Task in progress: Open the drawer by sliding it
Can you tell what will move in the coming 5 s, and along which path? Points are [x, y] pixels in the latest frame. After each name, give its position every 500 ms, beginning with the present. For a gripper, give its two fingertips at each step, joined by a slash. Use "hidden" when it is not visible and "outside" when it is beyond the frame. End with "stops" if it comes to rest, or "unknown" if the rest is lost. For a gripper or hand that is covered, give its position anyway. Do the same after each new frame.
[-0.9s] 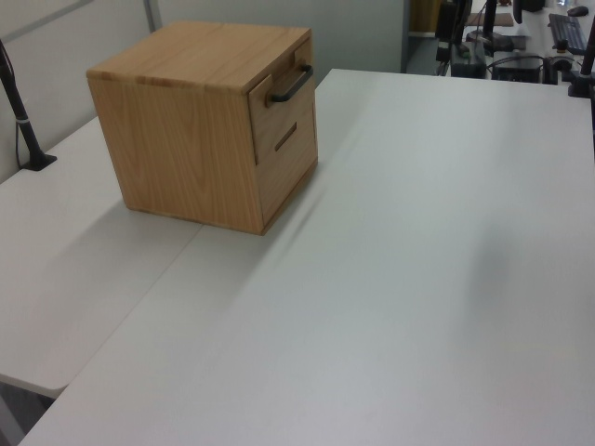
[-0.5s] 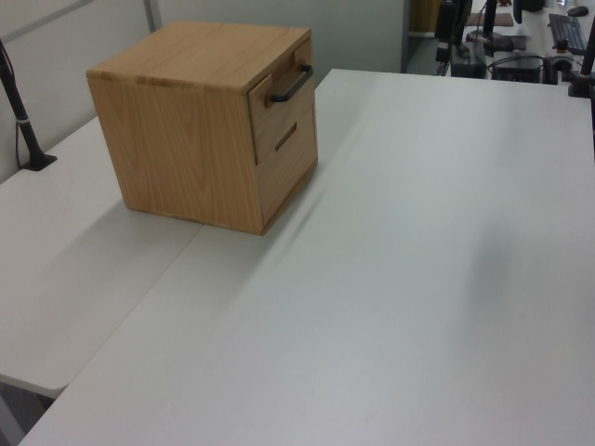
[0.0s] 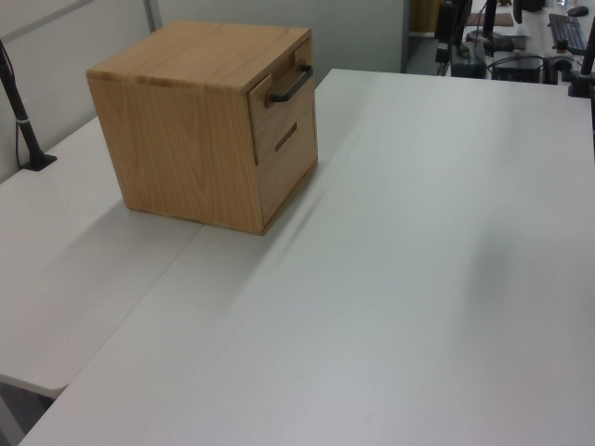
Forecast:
wooden drawer with black handle: [237, 97] [237, 97] [237, 97] [237, 97] [237, 97] [244, 98] [274, 102] [319, 109] [341, 112] stops
gripper: [454, 45]/[442, 62] [442, 55]/[421, 69] [365, 80]/[331, 64] [328, 87]/[310, 72] [317, 89]/[301, 74] [307, 84]/[302, 79] [336, 88]/[330, 84] [397, 98]/[390, 96] [427, 98]/[411, 96] [466, 48]/[424, 48] [468, 44]/[455, 62]

